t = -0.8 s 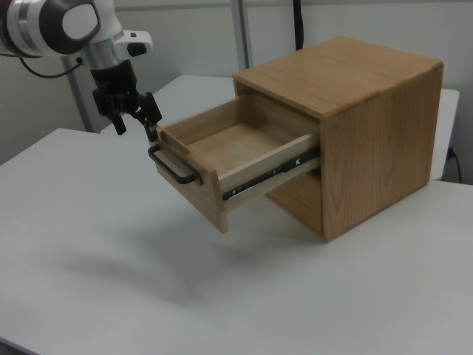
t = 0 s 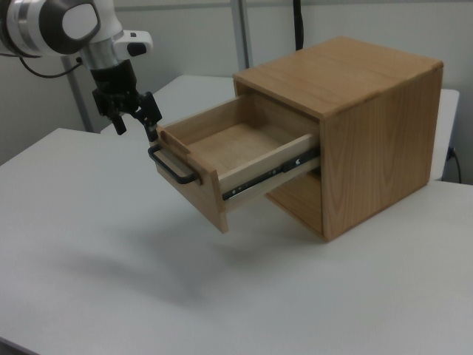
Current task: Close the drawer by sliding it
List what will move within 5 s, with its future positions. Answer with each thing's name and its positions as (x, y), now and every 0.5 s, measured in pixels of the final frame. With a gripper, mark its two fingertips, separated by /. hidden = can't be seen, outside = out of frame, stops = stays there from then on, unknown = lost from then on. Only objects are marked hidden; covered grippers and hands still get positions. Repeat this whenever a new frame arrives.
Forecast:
wooden drawer with black handle: (235, 155) (235, 155) (235, 155) (235, 155) (239, 154) (276, 140) (305, 127) (319, 120) stops
gripper: (153, 139)/(123, 133) (150, 144)/(119, 140) (129, 152)/(94, 151) (126, 169)/(117, 167) (162, 175)/(162, 175) (210, 155)/(210, 155) (270, 137)/(270, 137) (280, 136)/(280, 136) (217, 140)/(216, 140) (139, 132)/(131, 128) (154, 127)/(123, 120)

